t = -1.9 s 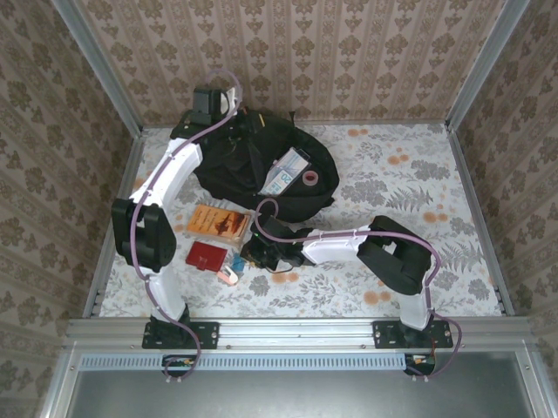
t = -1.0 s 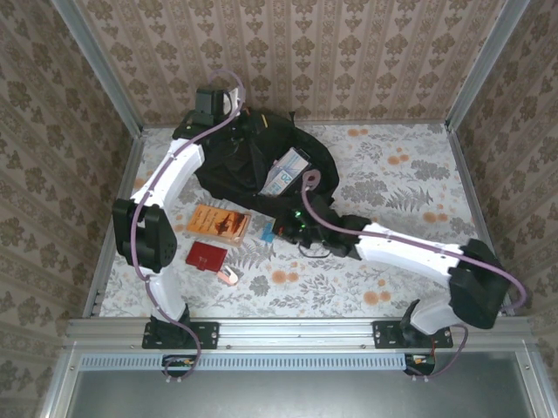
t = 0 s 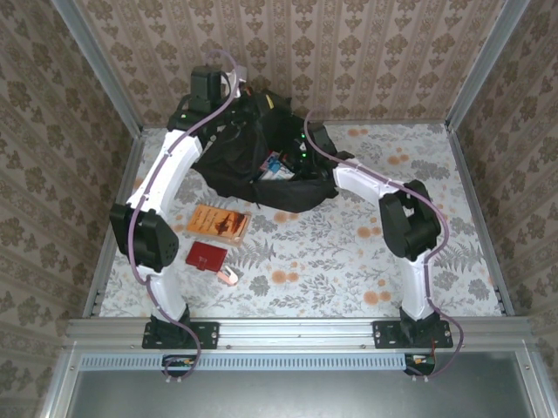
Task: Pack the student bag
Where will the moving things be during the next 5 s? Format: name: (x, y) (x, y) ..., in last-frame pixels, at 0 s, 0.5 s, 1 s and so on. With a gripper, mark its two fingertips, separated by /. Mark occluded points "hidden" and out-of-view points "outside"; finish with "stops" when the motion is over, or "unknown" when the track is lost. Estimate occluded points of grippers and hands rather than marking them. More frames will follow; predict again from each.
black backpack: (262, 154) (265, 158) stops
pink and white stapler: (228, 276) (228, 276) (228, 276) (228, 276) (228, 276) (228, 276) (228, 276) (238, 263) (271, 211) (289, 159) (288, 145)
robot's left gripper: (271, 106)/(272, 105) (273, 108)/(274, 107) (276, 115)/(277, 114) (276, 115)/(277, 114) (274, 119)/(275, 118) (274, 119)/(274, 118) (273, 119)/(274, 119) (273, 119)/(274, 119) (273, 119)/(274, 119) (274, 119)/(274, 119) (272, 115)/(272, 114)
robot's right gripper: (280, 159)/(280, 160) (265, 144)/(275, 155) (283, 141)/(298, 146) (252, 265)/(265, 244) (235, 294)/(248, 268) (229, 288)/(240, 267) (228, 277)/(235, 265) (235, 275)/(240, 266) (263, 225)/(271, 218) (293, 159)/(302, 154) (290, 153)/(298, 149)

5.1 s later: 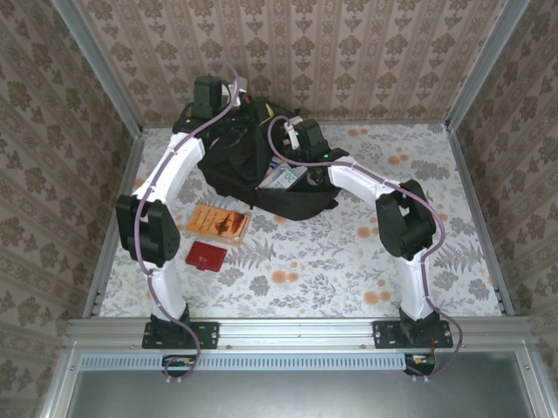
pink and white stapler: (287, 144) (283, 153) (280, 160) stops
robot's right gripper: (287, 150)/(295, 147) (276, 146)/(291, 141) (279, 167)/(295, 157) (237, 262)/(245, 239) (227, 281)/(227, 258) (219, 278)/(212, 262) (214, 272)/(208, 265) (223, 266)/(223, 266) (242, 261)/(241, 253) (239, 235)/(250, 231) (225, 266)/(235, 275)

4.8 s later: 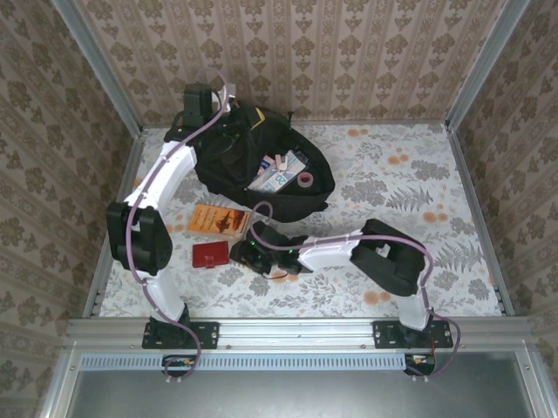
red wallet: (210, 254) (210, 254) (210, 254) (209, 251) (225, 254) (260, 250) (298, 219) (301, 172) hidden hidden hidden
robot's left gripper: (262, 118)/(263, 118) (264, 119)/(264, 119) (263, 121)/(263, 120) (262, 120)/(263, 120) (262, 120)/(263, 120) (262, 120)/(263, 120) (265, 123)/(266, 122) (266, 119)/(266, 118) (270, 116)/(271, 115) (270, 114)/(271, 113) (284, 110)/(285, 110)
robot's right gripper: (231, 257)/(242, 263) (222, 264)/(229, 273) (222, 255)/(231, 265) (226, 252)/(228, 253) (243, 248)/(243, 248) (273, 239)/(273, 240) (311, 212)/(311, 212) (325, 151)/(325, 151) (282, 138)/(285, 142) (292, 137)/(303, 144) (286, 174)/(301, 170)

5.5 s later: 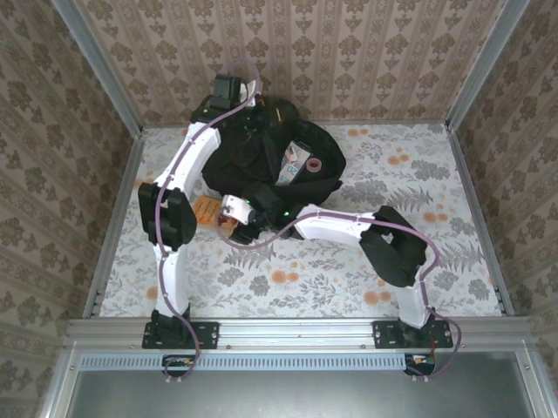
orange paperback book: (218, 215) (218, 215) (218, 213) (218, 210) (218, 206) (235, 233) (256, 267) (261, 274) (262, 274) (262, 274) (267, 274)
robot's left gripper: (278, 119)/(279, 119) (276, 118)/(277, 118) (280, 120)/(280, 120) (280, 121)/(281, 120) (281, 120)/(281, 120) (285, 123)/(288, 122) (294, 148)/(308, 142) (227, 188)/(245, 180) (230, 276)/(250, 267) (230, 294)/(249, 279) (237, 290)/(257, 275)
robot's right gripper: (232, 232)/(239, 212) (223, 243)/(229, 223) (231, 230)/(236, 215) (230, 220)/(233, 211) (230, 214)/(230, 214) (262, 245)/(262, 245) (275, 292)/(275, 289) (276, 245)/(290, 231) (274, 259)/(290, 253) (272, 265)/(289, 261) (271, 263)/(287, 262)

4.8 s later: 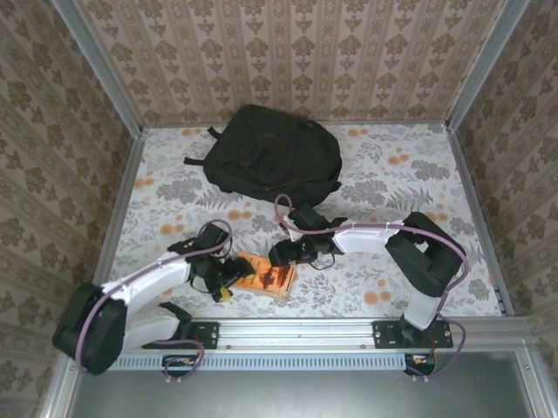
orange paperback book: (262, 274) (275, 274) (274, 274) (272, 271) (269, 269) (260, 271) (261, 272) (274, 270) (318, 250) (343, 242) (343, 243)
robot's left gripper: (232, 293)/(252, 277) (248, 276)/(266, 263) (254, 257)/(271, 247) (263, 254)/(277, 244) (258, 249)/(270, 239) (255, 253)/(268, 242) (253, 258)/(265, 247) (246, 247)/(262, 236) (276, 159)/(302, 159) (315, 159)/(339, 170) (315, 166)/(337, 177)
robot's right gripper: (271, 264)/(288, 262) (270, 262)/(286, 263) (280, 273)/(297, 273) (278, 270)/(295, 275) (273, 263)/(286, 272) (263, 260)/(274, 268) (263, 262)/(273, 267) (280, 263)/(283, 264) (333, 237)/(337, 239) (354, 234)/(358, 237) (354, 235)/(358, 237)

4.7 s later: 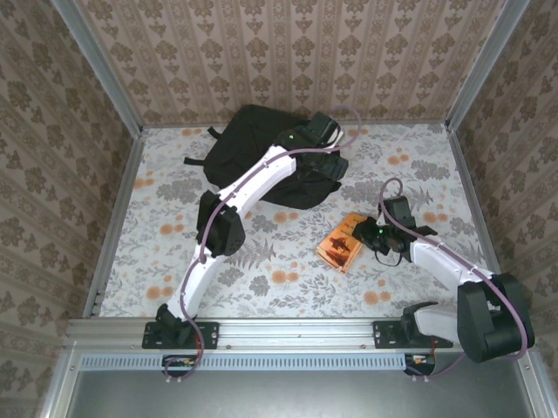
black backpack: (271, 158) (271, 158) (270, 158) (278, 167) (286, 177) (285, 176) (285, 174) (284, 174) (284, 177) (285, 181) (282, 177)
orange paperback book: (344, 243) (342, 243) (342, 242) (346, 223) (350, 205) (327, 191) (304, 177) (286, 166) (292, 171) (296, 174) hidden
robot's left gripper: (316, 160)/(339, 170) (315, 168)/(336, 178) (324, 172)/(324, 172) (309, 143)/(310, 143) (292, 144)/(292, 144) (287, 140)/(288, 140) (288, 136)/(288, 136) (285, 134)/(286, 134) (288, 141)/(288, 141) (278, 163)/(295, 166) (219, 178)/(238, 172)
robot's right gripper: (355, 234)/(359, 237) (353, 235)/(356, 238) (352, 234)/(355, 237) (357, 225)/(361, 228) (359, 198)/(362, 201) (347, 162)/(350, 166) (315, 152)/(318, 156) (290, 160)/(297, 171) (325, 143)/(340, 157) (363, 158)/(381, 170) (321, 171)/(340, 174)

